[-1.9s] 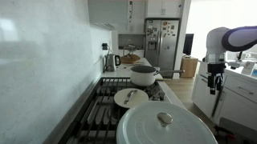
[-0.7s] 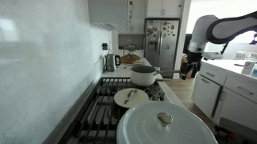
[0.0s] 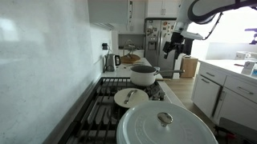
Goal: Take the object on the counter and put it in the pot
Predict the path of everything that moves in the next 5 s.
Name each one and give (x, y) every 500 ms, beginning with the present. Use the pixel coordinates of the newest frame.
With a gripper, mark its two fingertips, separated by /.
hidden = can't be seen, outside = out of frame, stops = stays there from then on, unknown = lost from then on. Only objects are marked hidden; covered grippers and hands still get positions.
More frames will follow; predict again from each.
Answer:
gripper: (175, 59)/(165, 58) (168, 52)/(158, 52) (163, 58)/(153, 58) (160, 60)/(151, 60) (156, 62)/(148, 62) (154, 66)/(146, 66) (151, 69)/(144, 69) (149, 70)/(143, 70) (150, 71)/(144, 71) stops

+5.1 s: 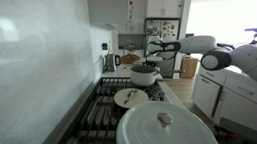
small brownish jar: hidden hidden hidden hidden hidden (144, 60) (144, 56) (146, 55) (150, 57) (152, 61) (152, 67)
gripper: (150, 71)/(146, 72) (150, 73)/(147, 73) (149, 73)/(148, 73) (148, 71)/(147, 71) (146, 65)/(144, 65) (144, 60)/(143, 60) (144, 55)/(143, 55) (147, 54)/(146, 54) (151, 56)/(149, 57) (152, 60)/(151, 60) (152, 65)/(151, 66)

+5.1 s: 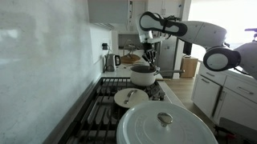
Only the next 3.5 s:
small brownish jar: (152, 68) (150, 69) (147, 70) hidden hidden hidden hidden hidden
gripper: (152, 66)/(151, 67) (151, 67)/(150, 68) (149, 68)/(148, 68) (150, 66)/(144, 68) (150, 64)/(143, 67) (150, 59)/(142, 62) (151, 51)/(143, 53) (152, 42)/(144, 42)

